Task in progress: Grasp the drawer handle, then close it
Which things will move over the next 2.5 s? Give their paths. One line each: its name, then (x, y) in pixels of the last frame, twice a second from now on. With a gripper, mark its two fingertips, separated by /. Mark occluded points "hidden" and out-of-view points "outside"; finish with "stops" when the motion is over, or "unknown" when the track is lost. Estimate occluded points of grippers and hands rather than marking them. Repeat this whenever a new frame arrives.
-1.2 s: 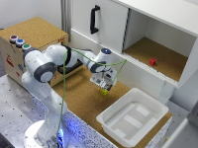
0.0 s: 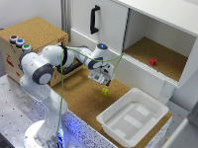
gripper: (106, 81)/(96, 77) (100, 75)/(90, 71) (94, 72)/(84, 68) (90, 72)/(80, 68) (85, 71)/(79, 67) (80, 68)/(79, 68)

